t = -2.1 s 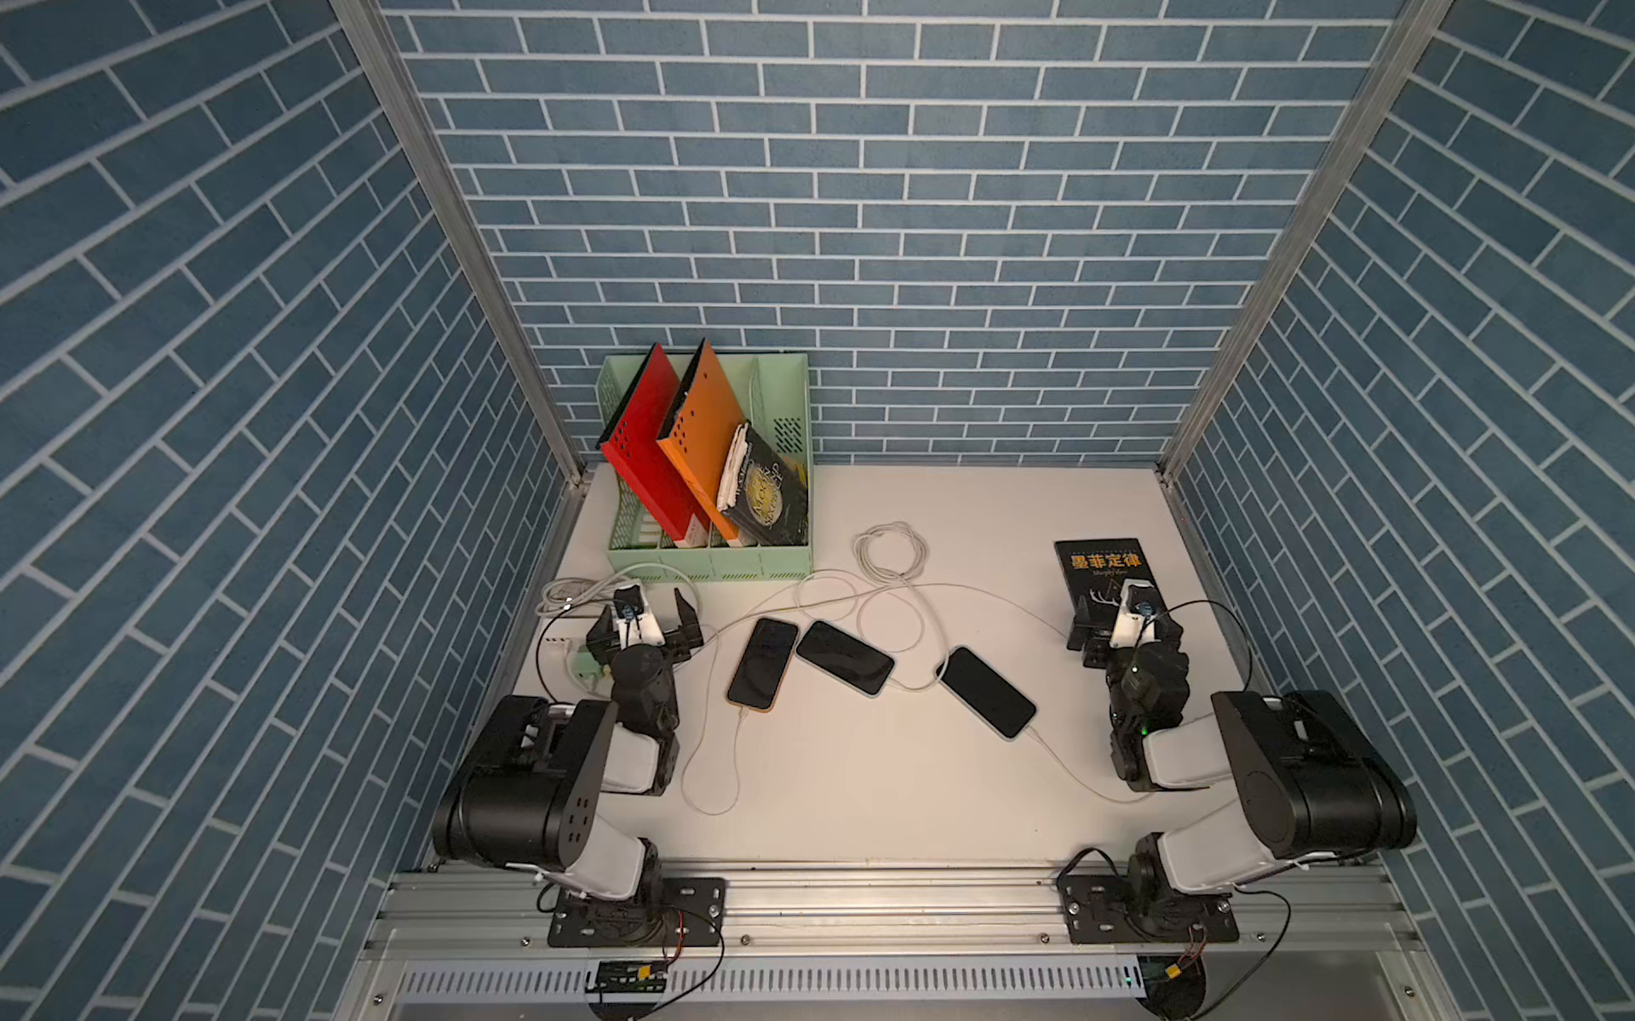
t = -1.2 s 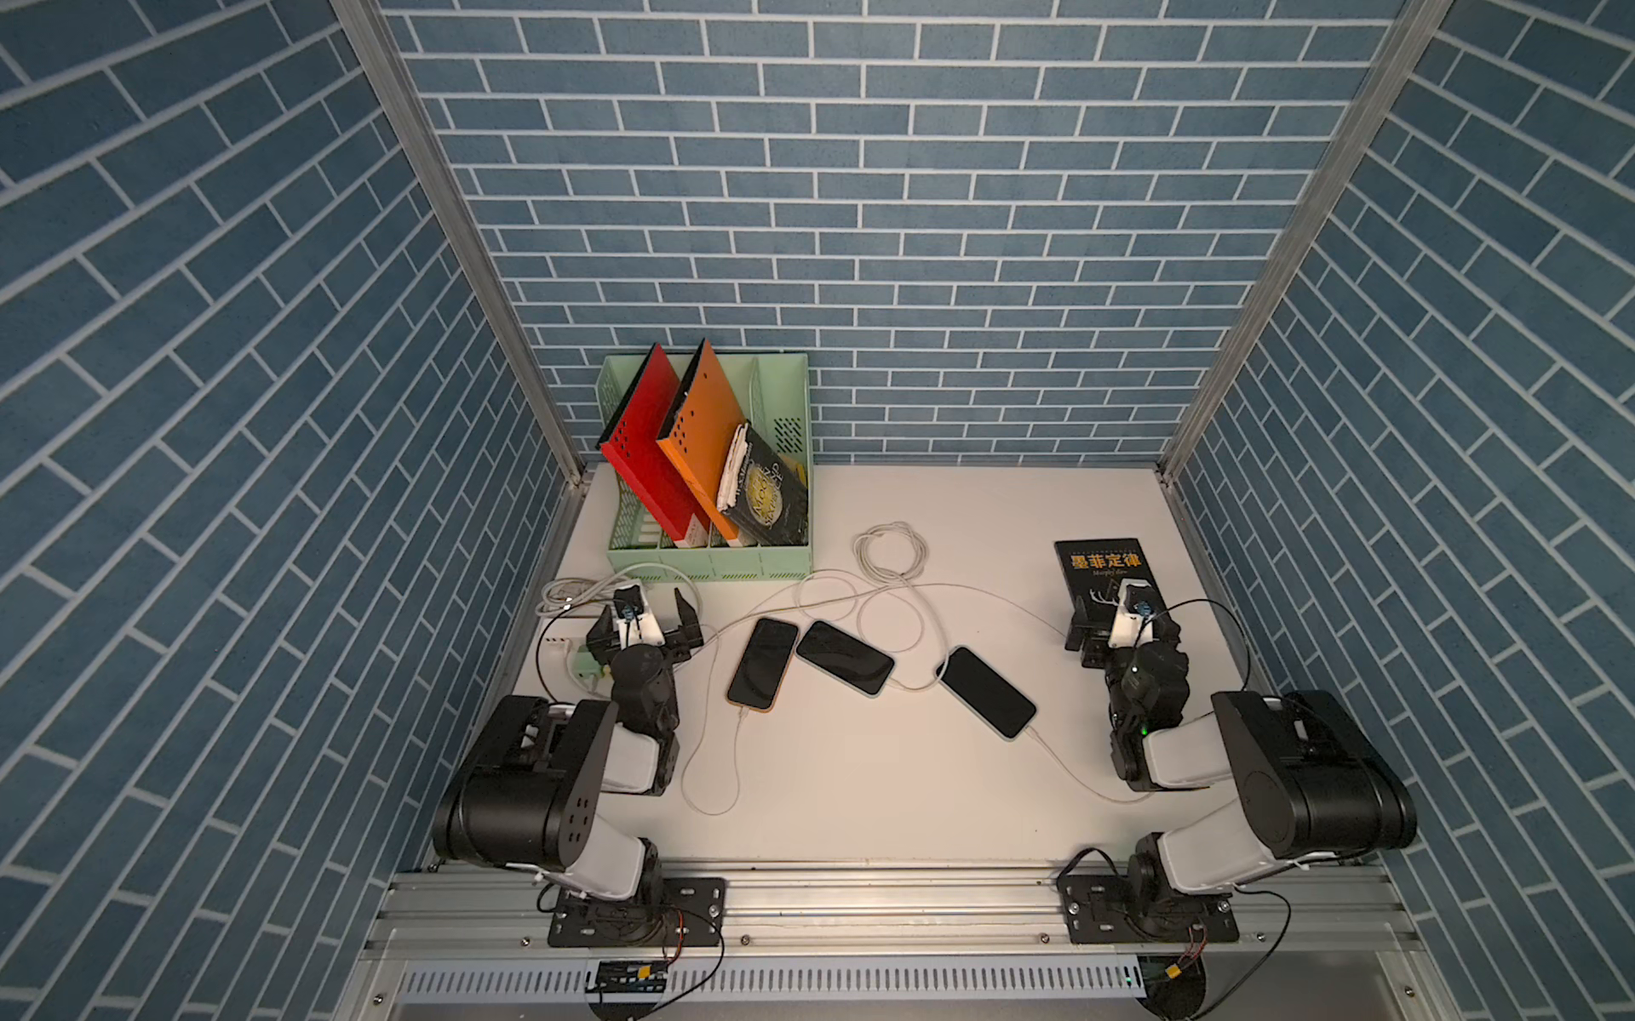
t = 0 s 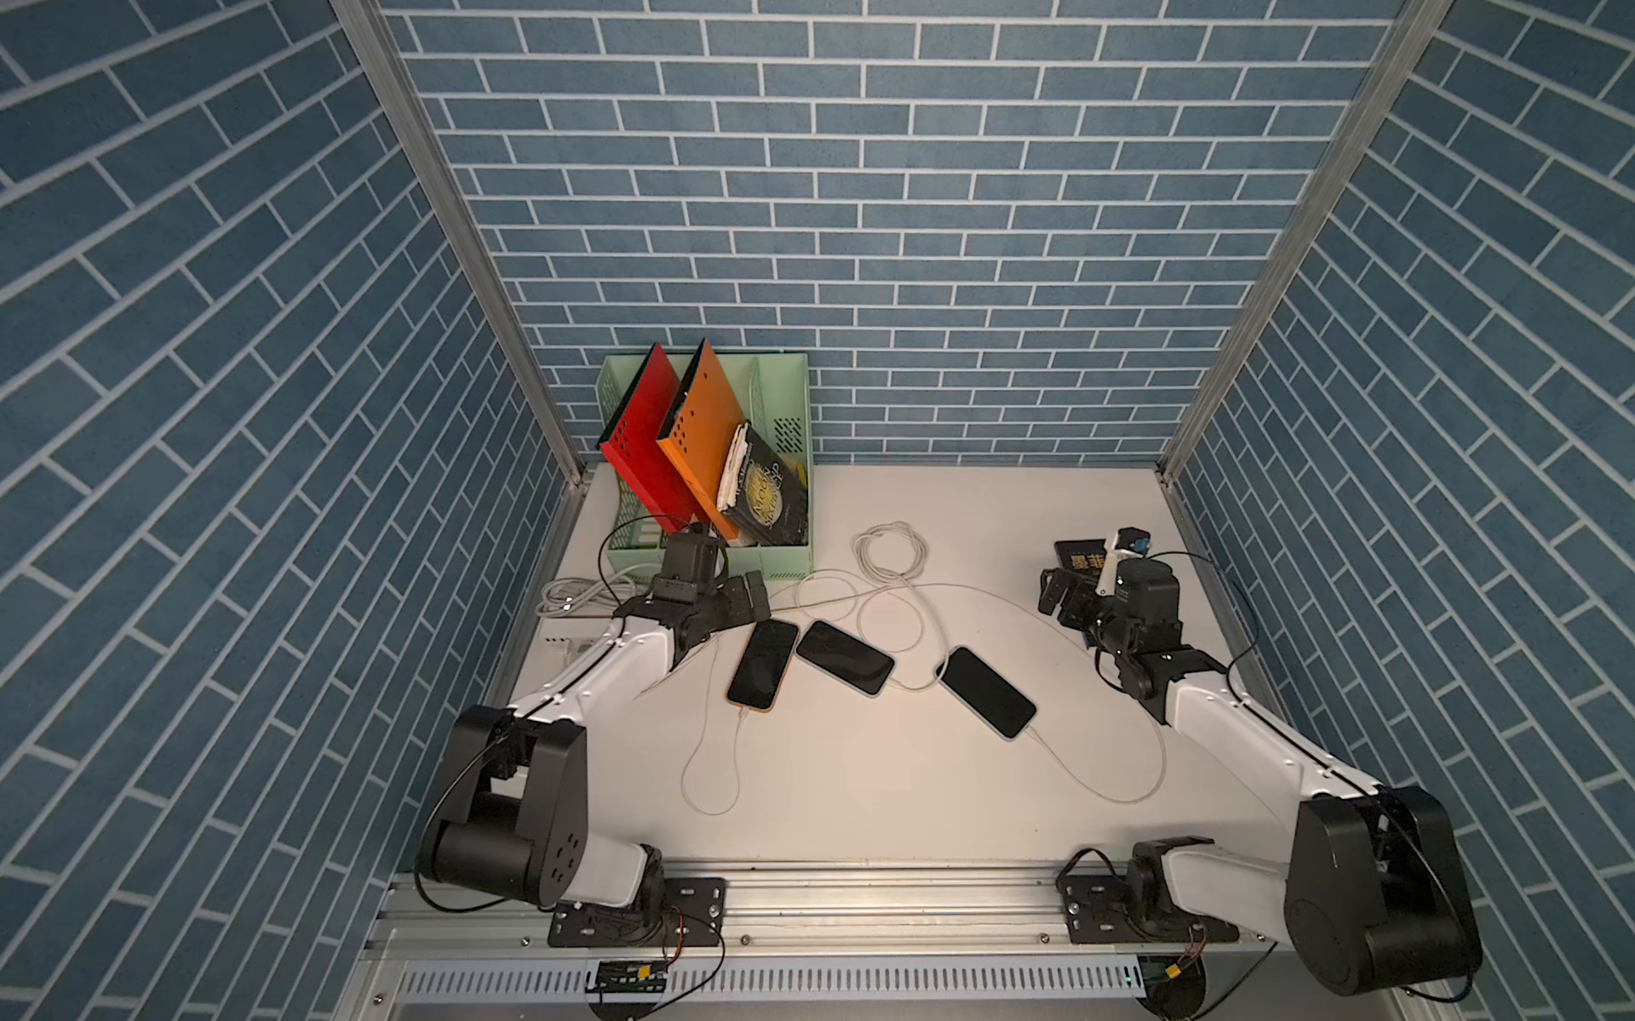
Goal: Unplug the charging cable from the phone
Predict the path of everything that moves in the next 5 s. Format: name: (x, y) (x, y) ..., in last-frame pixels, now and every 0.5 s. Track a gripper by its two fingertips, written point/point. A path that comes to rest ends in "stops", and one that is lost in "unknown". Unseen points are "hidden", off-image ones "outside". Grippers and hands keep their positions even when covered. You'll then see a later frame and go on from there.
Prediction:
phone with pink case: (761, 664) (761, 664) (761, 664) (761, 664) (761, 664) (761, 664) (766, 634) (771, 594) (769, 625) (768, 648) (787, 570)
white charging cable: (710, 715) (710, 715) (710, 715) (710, 715) (710, 715) (710, 715) (725, 698) (745, 675) (735, 694) (727, 709) (757, 655)
robot's left gripper: (708, 607)/(766, 593) (723, 649)/(781, 639) (733, 661)/(791, 656) (733, 664)/(793, 666) (744, 657)/(793, 663) (744, 655)/(793, 662) (738, 637)/(787, 645) (753, 584)/(804, 587) (742, 633)/(793, 641) (751, 635)/(803, 639) (766, 553)/(819, 550)
robot's right gripper: (1044, 574)/(1101, 592) (1020, 587)/(1077, 600) (1019, 591)/(1077, 604) (1017, 595)/(1074, 609) (1017, 594)/(1073, 609) (1016, 591)/(1072, 606) (1015, 588)/(1071, 603) (960, 594)/(1010, 599) (928, 595)/(977, 598) (921, 591)/(967, 593) (857, 620)/(888, 611)

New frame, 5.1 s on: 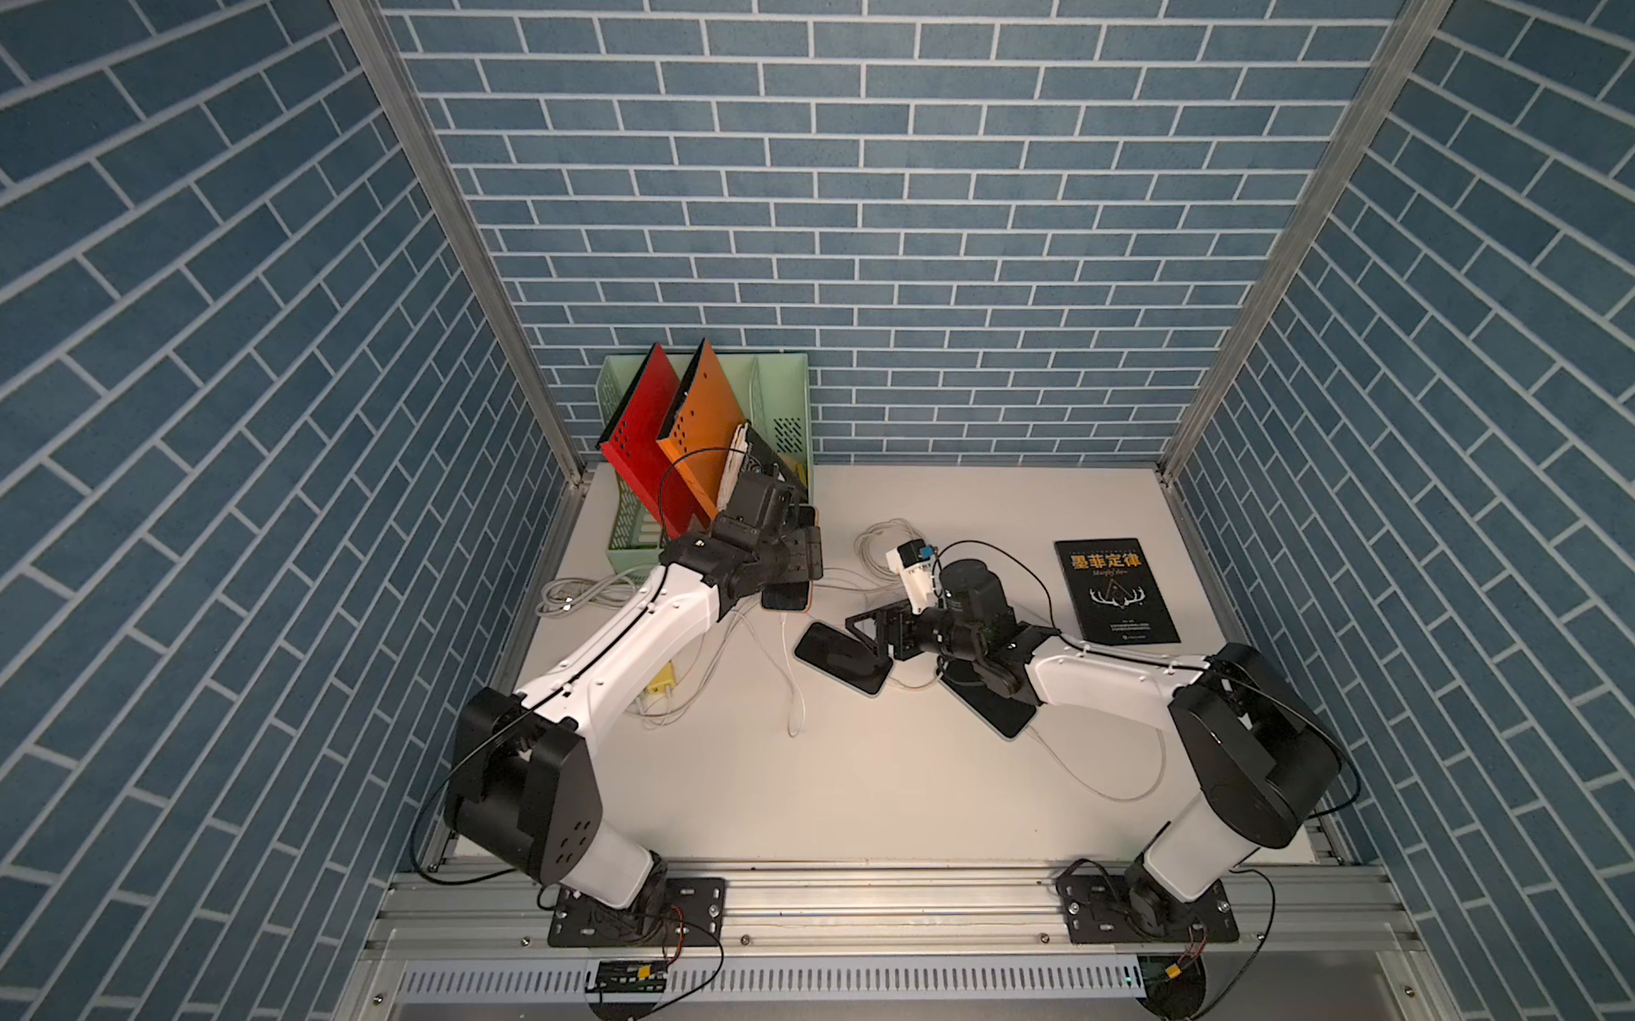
phone with pink case: (789, 559) (792, 556) (806, 559) (819, 562) (833, 565) (847, 567) (845, 564) (818, 554) (790, 543) (774, 537) (772, 539)
robot's left gripper: (766, 552)/(818, 549) (771, 552)/(822, 549) (764, 550)/(816, 545) (790, 551)/(839, 553) (823, 556)/(861, 561) (836, 559)/(870, 563) (840, 556)/(872, 560) (803, 554)/(846, 553) (761, 539)/(809, 527) stops
robot's right gripper: (848, 622)/(879, 612) (824, 598)/(855, 585) (808, 625)/(836, 611) (833, 608)/(852, 596) (833, 615)/(836, 600) (835, 604)/(829, 589) (836, 599)/(829, 591) (831, 606)/(834, 599) (804, 635)/(826, 622) (781, 639)/(803, 624) (784, 628)/(785, 628)

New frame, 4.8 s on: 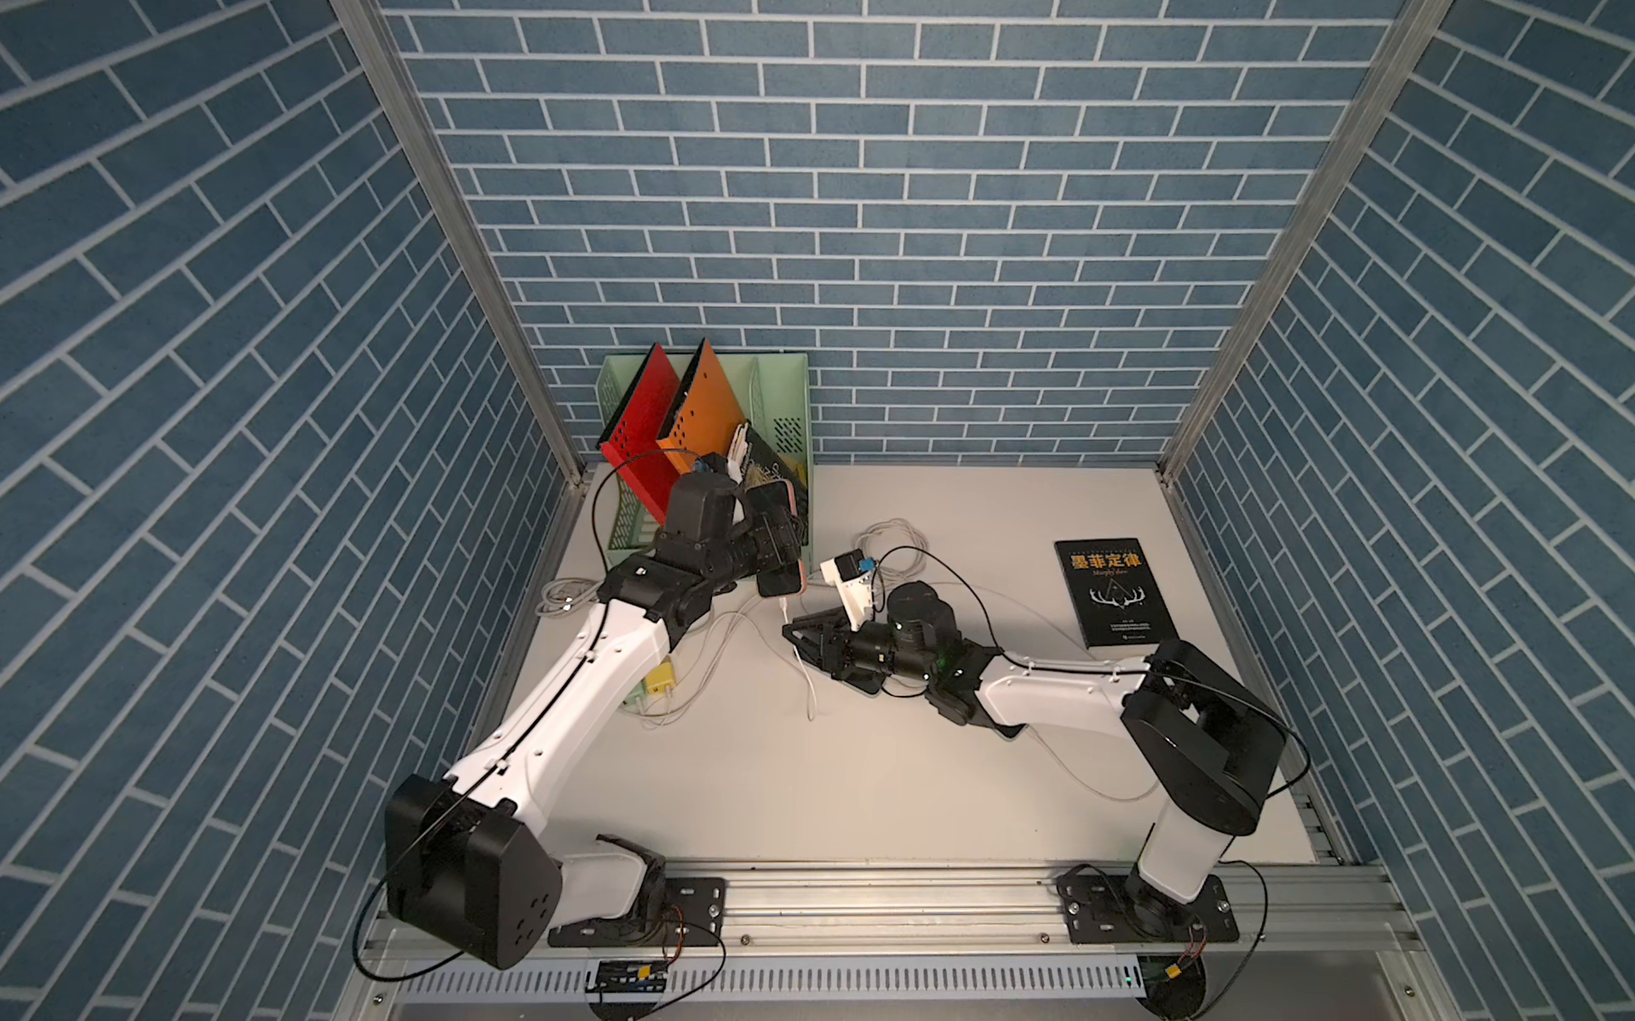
phone with pink case: (774, 539) (769, 539) (771, 577) (792, 676) stops
white charging cable: (764, 641) (764, 638) (766, 637) (774, 633) (812, 607) (817, 607) (826, 619) stops
robot's left gripper: (751, 539)/(800, 524) (746, 540)/(794, 523) (733, 536)/(779, 518) (742, 515)/(745, 513) (715, 589)/(761, 571) (736, 664)/(792, 633) (749, 677)/(796, 634) (757, 689)/(802, 644) stops
robot's right gripper: (782, 632)/(792, 625) (785, 628)/(786, 628) (790, 644)/(791, 643) (793, 658)/(794, 657) (859, 576)/(861, 576) (873, 596)/(874, 596) (897, 609)/(899, 609) (913, 610)/(914, 610) (916, 614)/(918, 614) stops

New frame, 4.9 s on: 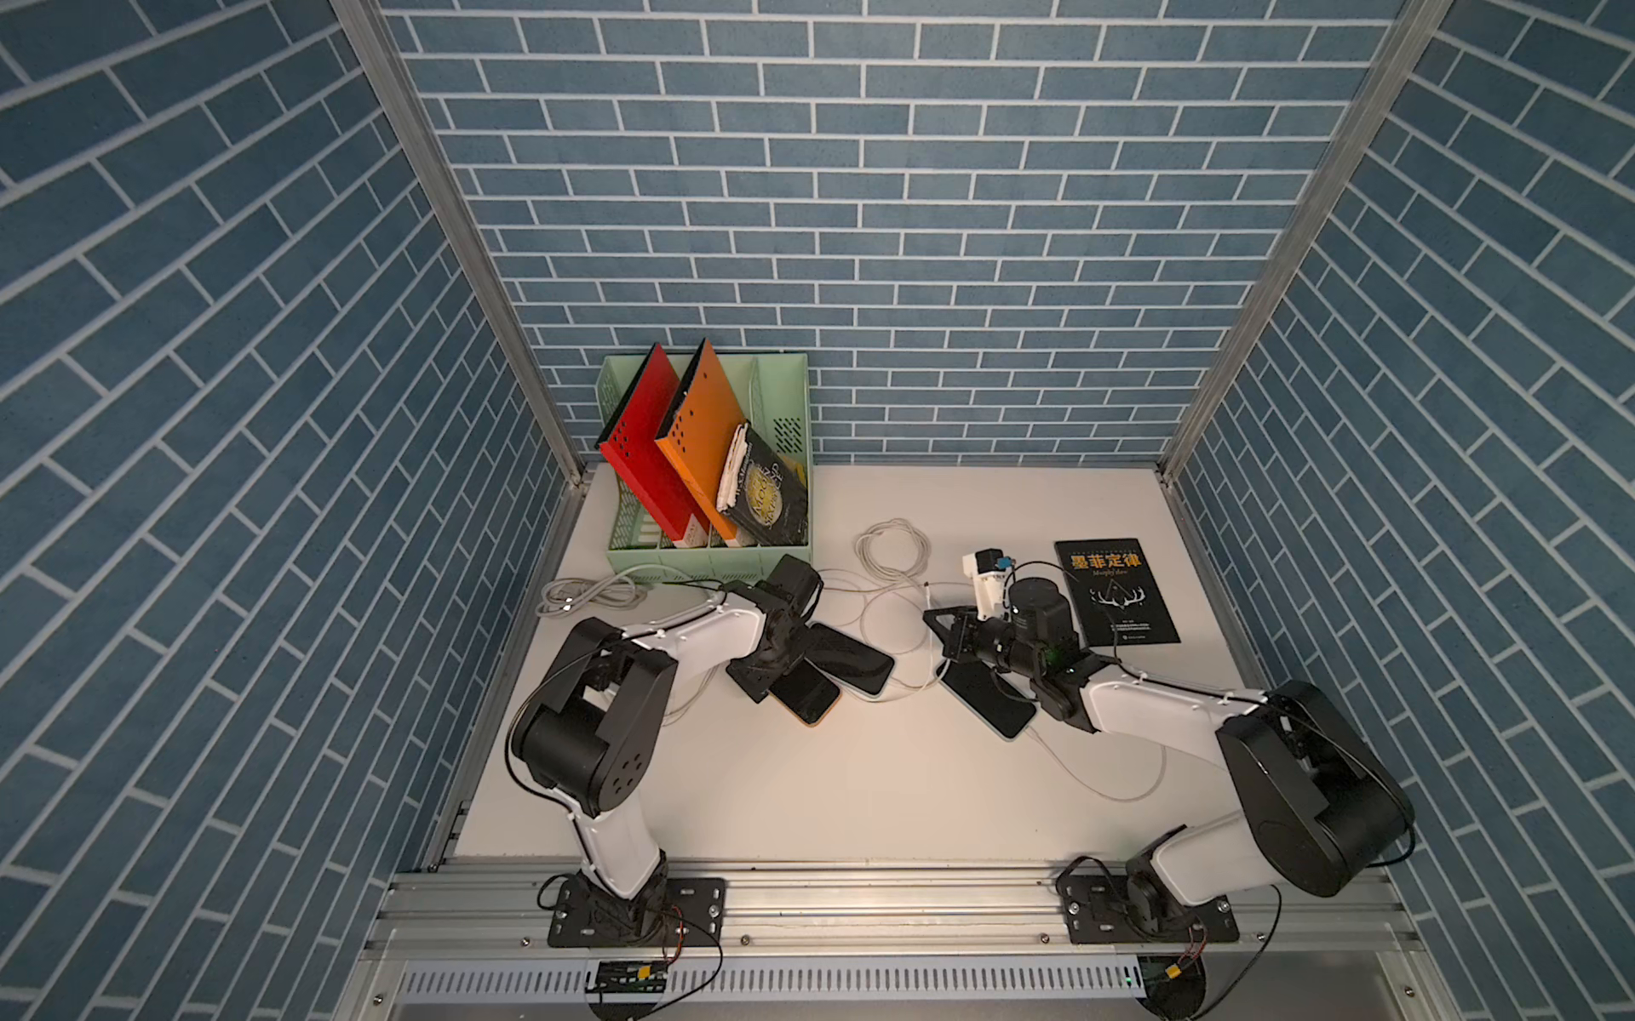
phone with pink case: (794, 679) (777, 698) (763, 717) (761, 723) (767, 714) (768, 705) stops
white charging cable: (828, 620) (828, 612) (832, 595) (839, 579) stops
robot's left gripper: (762, 688)/(798, 651) (741, 703)/(780, 668) (723, 720)/(766, 687) (727, 718)/(772, 689) (733, 707)/(779, 682) (737, 693)/(786, 676) (735, 687)/(795, 677) (736, 670)/(798, 656) (790, 665)/(846, 634) (807, 681)/(855, 640) (812, 685)/(857, 642)
robot's right gripper: (926, 615)/(927, 615) (926, 613)/(927, 613) (891, 528)/(893, 528) (950, 472)/(951, 472) (966, 487)/(988, 498) (983, 501)/(1011, 514) (937, 562)/(967, 568) (887, 605)/(919, 597) (897, 631)/(928, 623) (892, 677)/(920, 668) (871, 712)/(896, 698)

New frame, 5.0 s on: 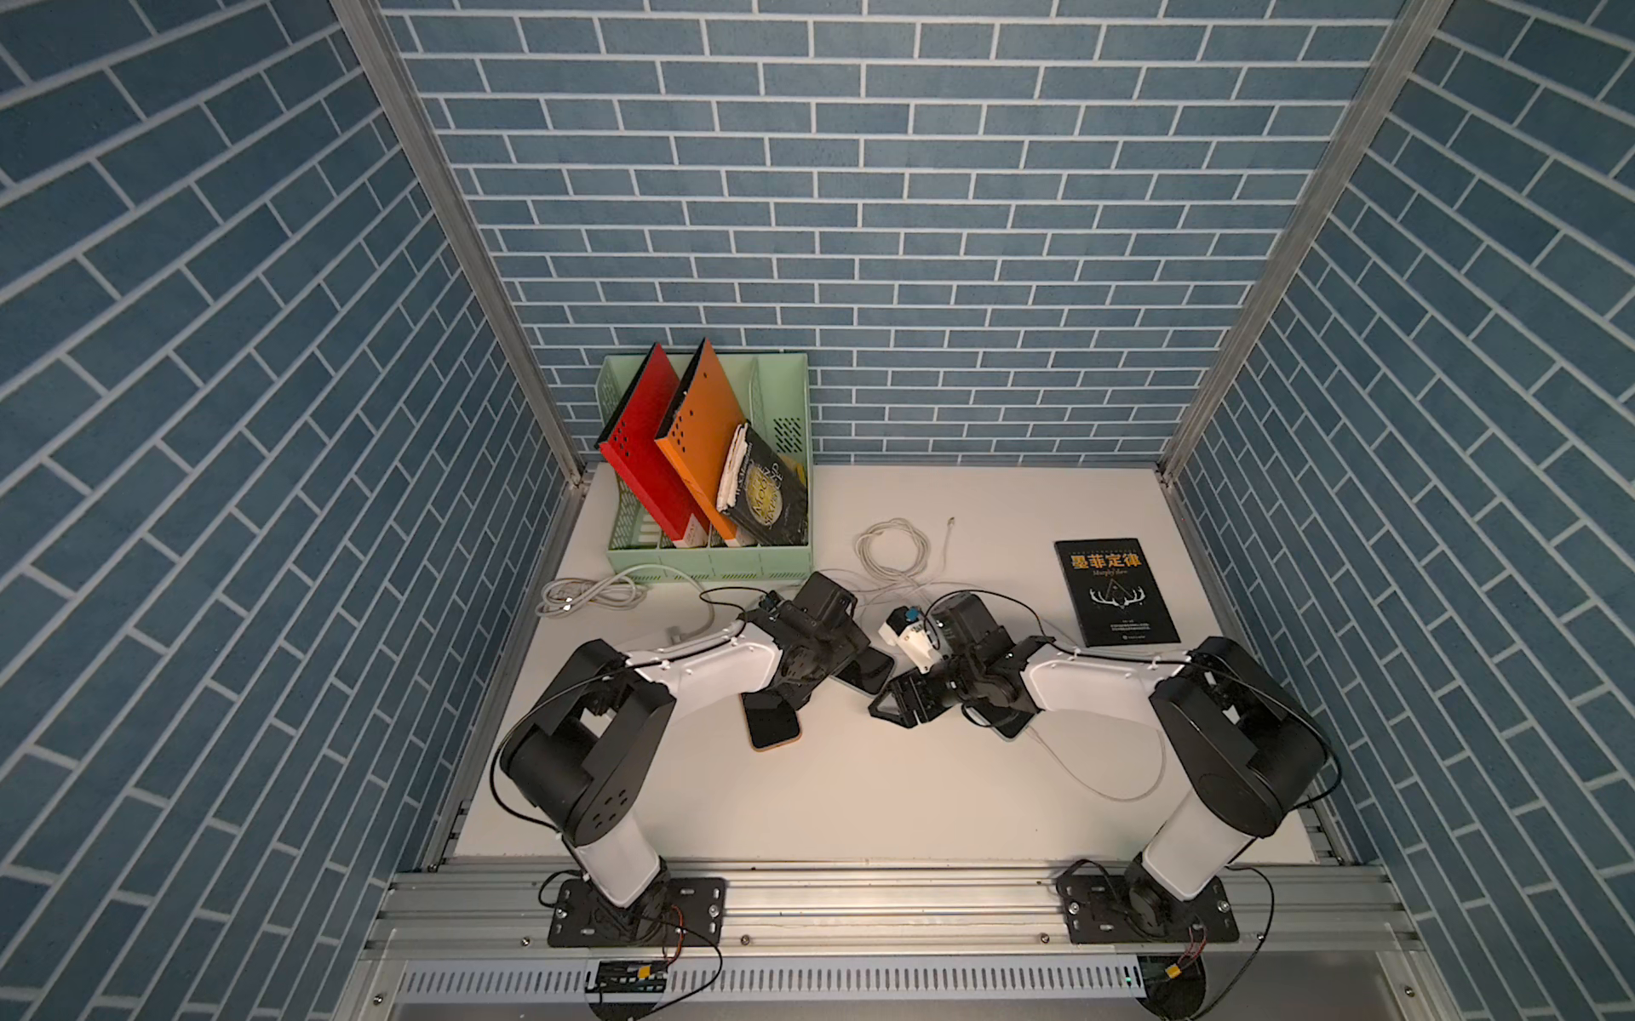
phone with pale blue case: (846, 656) (846, 656) (851, 656) (851, 656) (851, 658) (846, 657) (836, 642) (834, 619) (836, 605) stops
robot's left gripper: (812, 685)/(857, 642) (822, 675)/(865, 632) (831, 676)/(872, 631) (831, 678)/(869, 636) (831, 679)/(869, 641) (832, 676)/(867, 643) (814, 653)/(853, 622) (810, 628)/(853, 600) (813, 613)/(859, 588) stops
robot's right gripper: (871, 712)/(896, 698) (893, 688)/(919, 672) (936, 658)/(967, 650) (949, 656)/(979, 650) (963, 647)/(993, 644) (967, 645)/(997, 642) (956, 643)/(984, 641) (897, 651)/(921, 643) (872, 654)/(893, 646) (868, 655)/(869, 655) (867, 656)/(869, 655)

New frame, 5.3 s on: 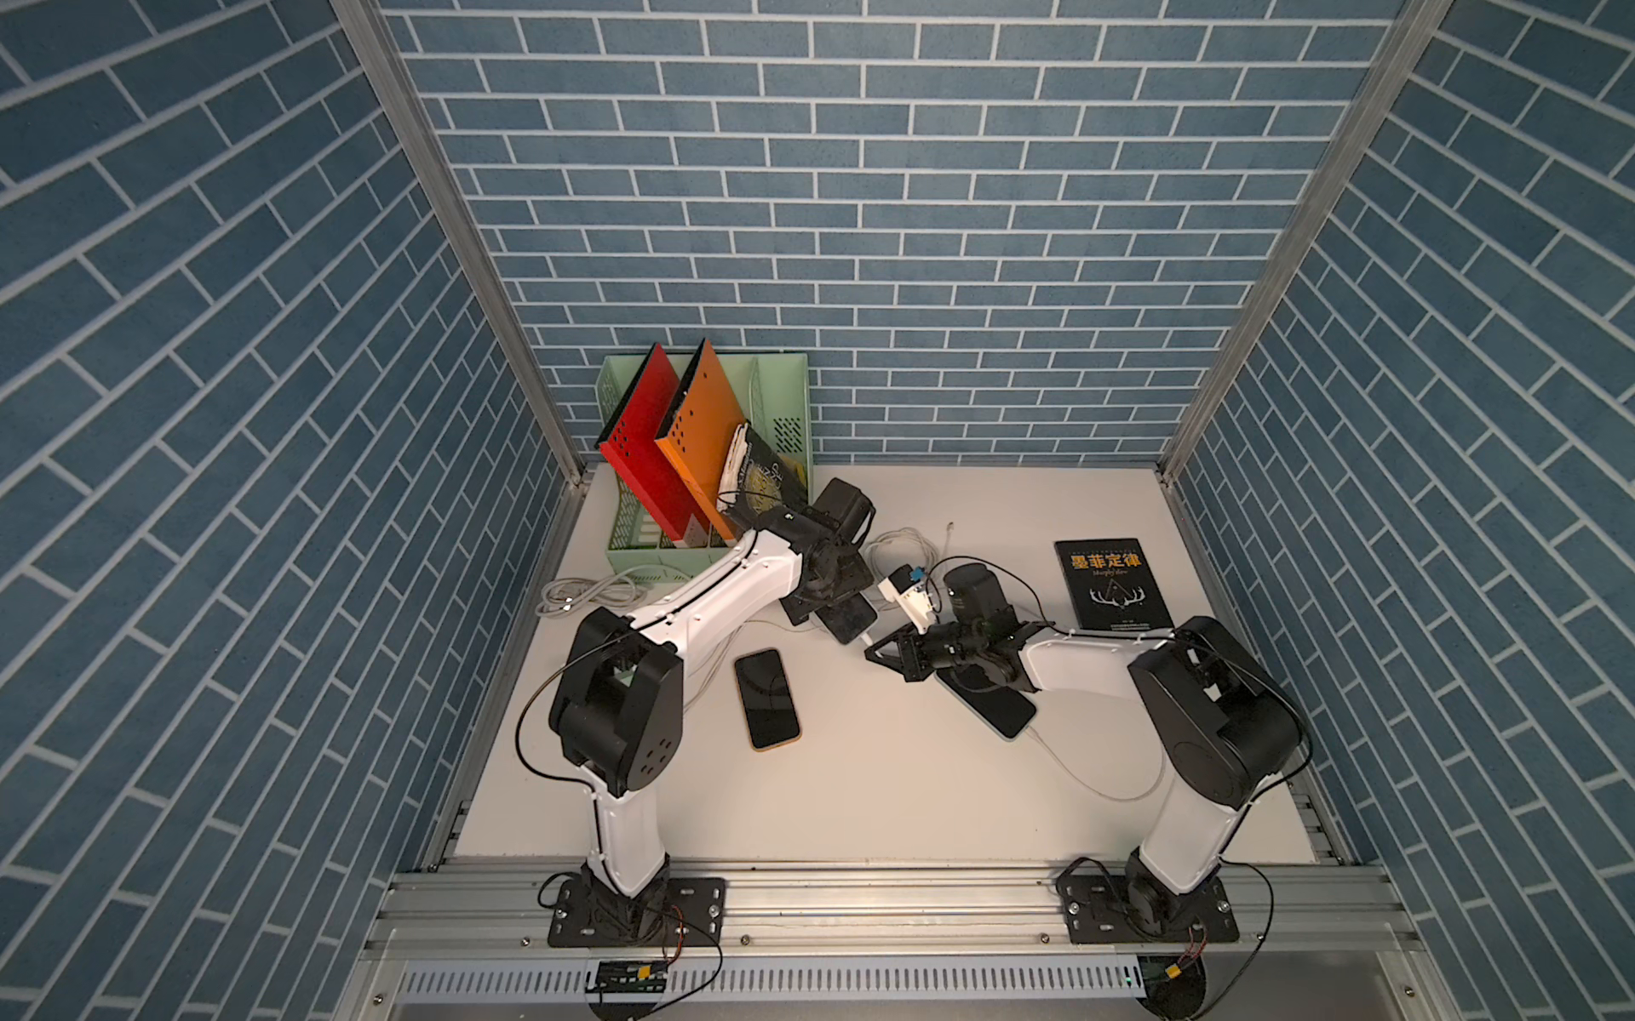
phone with pale blue case: (830, 597) (812, 607) (794, 616) (804, 629) (827, 648) (839, 667) (841, 684) (833, 697) stops
robot's left gripper: (806, 606)/(853, 581) (778, 588)/(822, 559) (763, 617)/(808, 588) (773, 633)/(819, 604) (801, 650)/(848, 628) (820, 671)/(870, 654) (815, 688)/(866, 678) (808, 700)/(859, 693) (805, 690)/(867, 682) (816, 655)/(877, 641) (806, 663)/(866, 648)
robot's right gripper: (867, 655)/(869, 654) (869, 661)/(871, 660) (922, 523)/(924, 523) (974, 522)/(976, 523) (1003, 523)/(1024, 535) (1015, 524)/(1048, 542) (1021, 512)/(1060, 533) (1025, 502)/(1070, 525) (1031, 489)/(1078, 511) (972, 592)/(1010, 599) (977, 617)/(1005, 618)

